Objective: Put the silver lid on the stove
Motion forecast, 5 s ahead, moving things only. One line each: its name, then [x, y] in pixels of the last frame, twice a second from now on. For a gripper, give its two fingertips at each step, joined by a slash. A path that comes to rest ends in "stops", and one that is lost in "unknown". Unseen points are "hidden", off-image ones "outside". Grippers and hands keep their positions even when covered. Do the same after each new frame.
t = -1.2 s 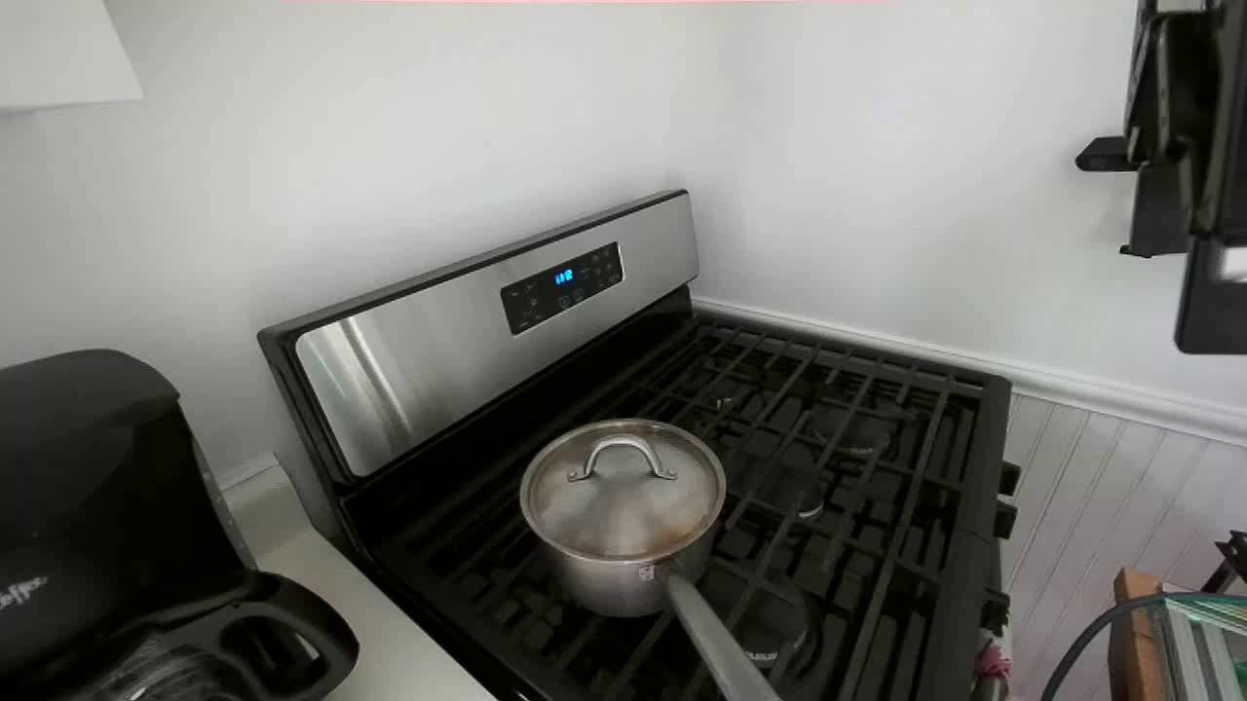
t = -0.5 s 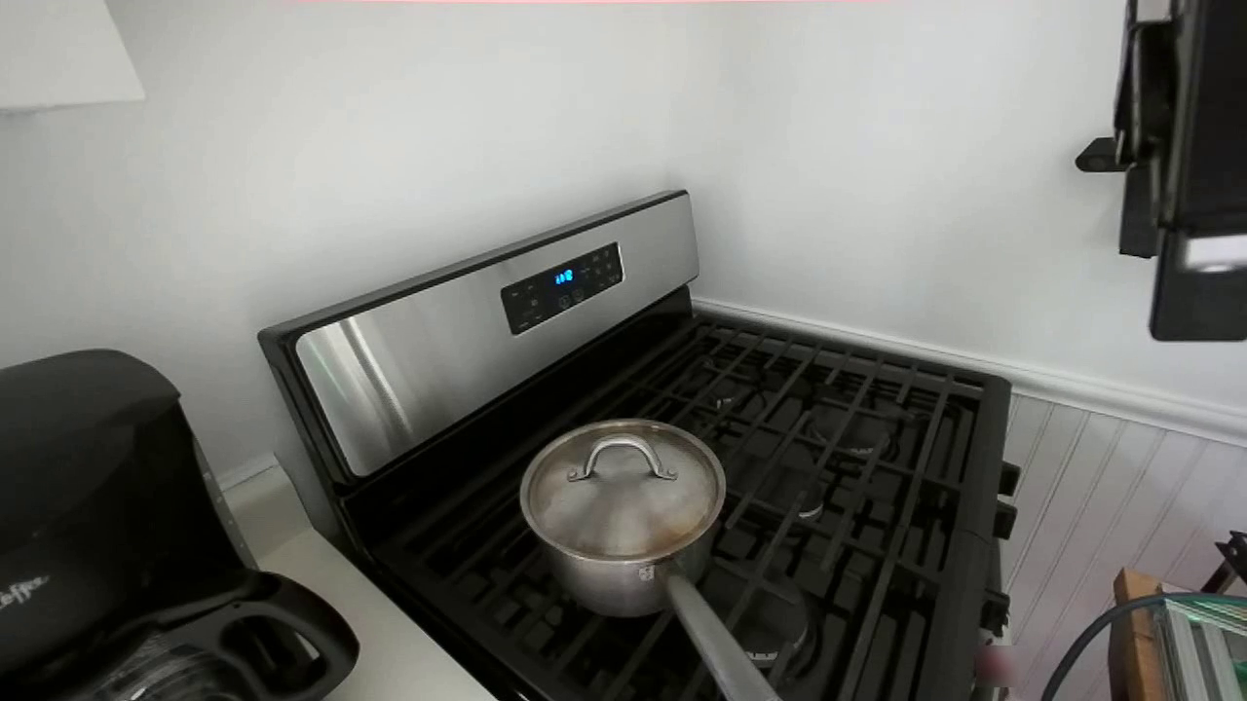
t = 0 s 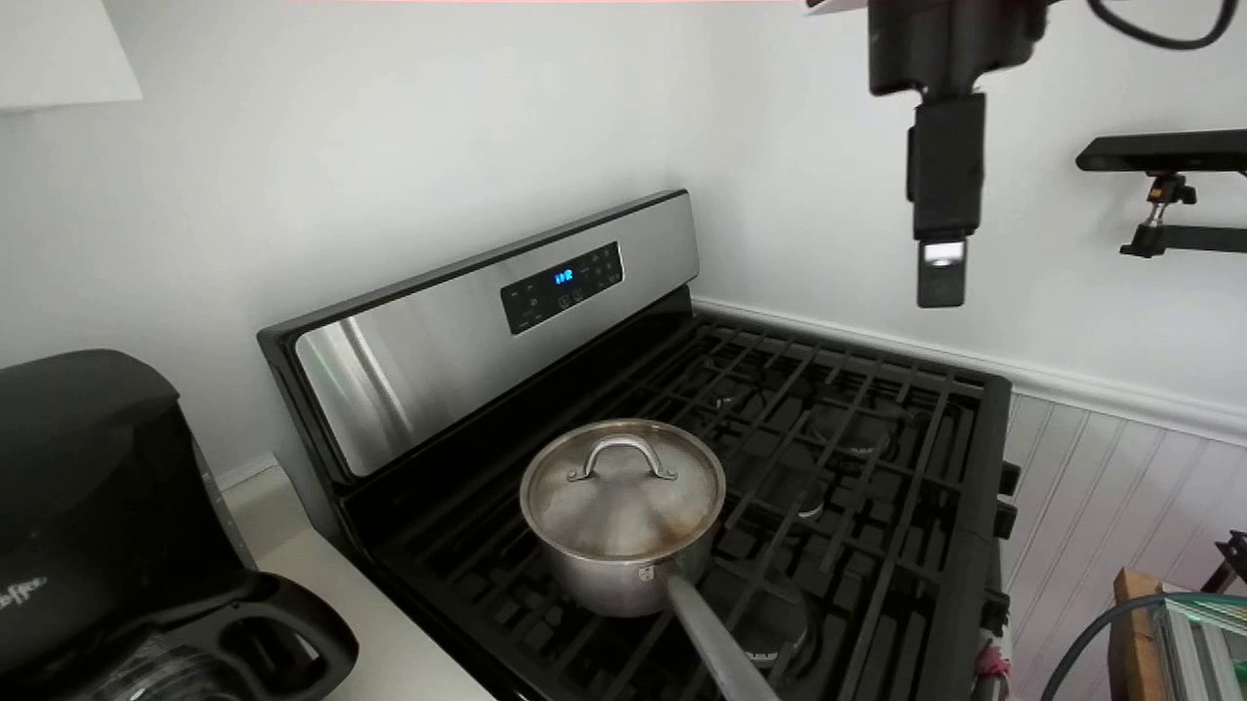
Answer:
gripper: [936, 264]/[937, 302] [805, 310]/[797, 352] [782, 315]/[769, 354] [678, 325]/[667, 368] [645, 390]/[640, 437] [636, 433]/[634, 478] [626, 449]/[624, 469] [630, 444]/[628, 471] [631, 456]/[629, 486] [633, 467]/[633, 472] [628, 462]/[628, 467]

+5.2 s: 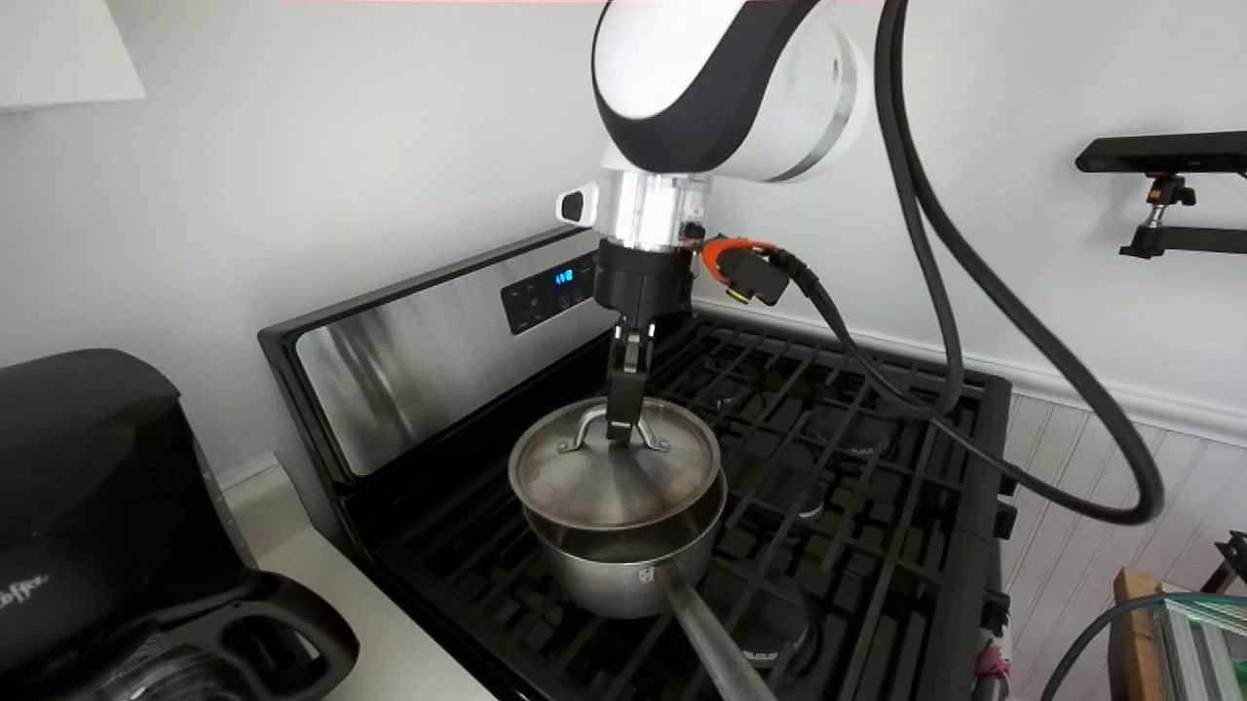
silver pot lid: [614, 460] [682, 392] [787, 385] [843, 407] [847, 434] [837, 463] [828, 480] stops
gripper: [621, 440]/[620, 444] [664, 357]/[663, 361] [801, 367]/[800, 369] [856, 393]/[854, 395] [856, 416]/[854, 419] [840, 449]/[837, 452] [833, 469]/[830, 473] [831, 468]/[826, 474] [841, 429]/[822, 452] [892, 339]/[871, 371] [937, 274]/[921, 301]

